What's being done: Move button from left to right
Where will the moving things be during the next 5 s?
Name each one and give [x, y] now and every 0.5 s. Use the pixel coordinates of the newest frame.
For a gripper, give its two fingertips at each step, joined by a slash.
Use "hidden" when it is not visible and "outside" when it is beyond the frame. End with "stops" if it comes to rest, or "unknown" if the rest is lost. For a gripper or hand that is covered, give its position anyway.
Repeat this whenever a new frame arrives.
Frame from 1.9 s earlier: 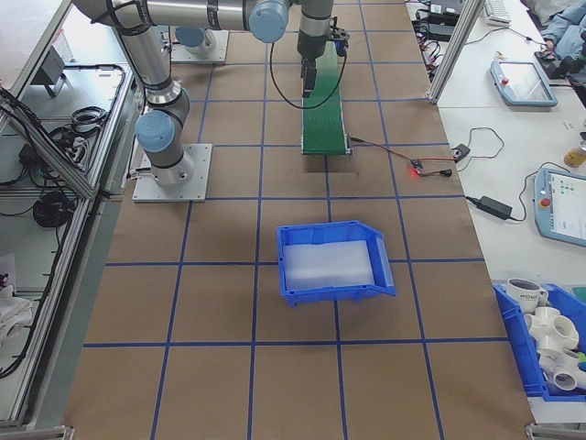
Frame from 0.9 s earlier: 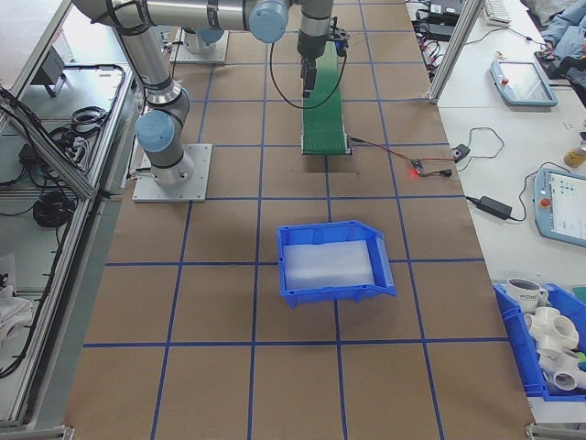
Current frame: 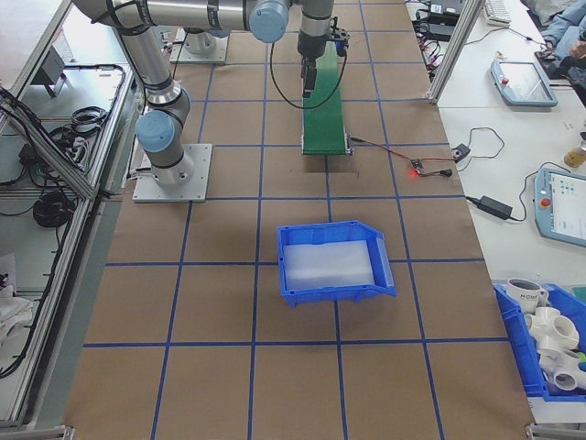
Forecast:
robot's left gripper: outside outside outside outside outside outside outside outside [319, 4]/[319, 4] [321, 15]/[320, 17] [319, 16]/[319, 21]
robot's right gripper: [305, 79]/[307, 97] [305, 79]/[307, 97] [305, 79]/[307, 97] [305, 79]/[307, 98] [305, 79]/[307, 98] [305, 79]/[307, 97] [305, 79]/[307, 98] [306, 80]/[307, 98] [309, 84]/[311, 101] [312, 90]/[315, 107] [314, 91]/[316, 109]

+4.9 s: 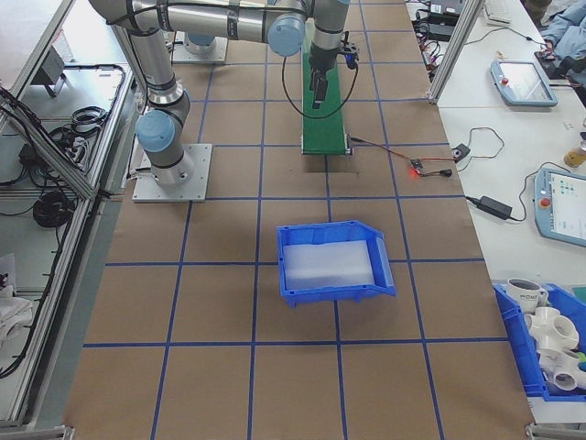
robot's left gripper: [319, 17]/[319, 20] [321, 13]/[320, 23] [320, 10]/[319, 21] outside/[307, 6] outside/[299, 2] outside/[294, 1] stops
robot's right gripper: [313, 91]/[316, 108] [315, 93]/[318, 110] [317, 92]/[320, 109] [321, 85]/[323, 105] [324, 92]/[325, 111] [325, 94]/[325, 114] [326, 93]/[325, 113] [332, 91]/[329, 112] [333, 87]/[330, 107] [333, 81]/[331, 101] [336, 86]/[334, 106]

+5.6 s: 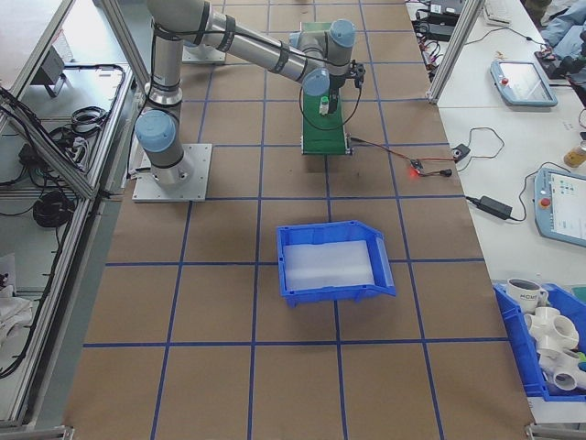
green-capped white push button: [324, 106] [330, 119] [336, 131] [341, 146] [340, 191] [339, 235] [339, 253] [339, 256] stops
robot's right gripper: [332, 97]/[332, 115] [325, 119]/[325, 121] [327, 127]/[327, 127] [342, 145]/[342, 145] [344, 185]/[344, 185] [337, 238]/[338, 238] [330, 251]/[341, 268] [330, 244]/[346, 265] [333, 207]/[349, 226] [332, 146]/[347, 166] [326, 95]/[334, 114]

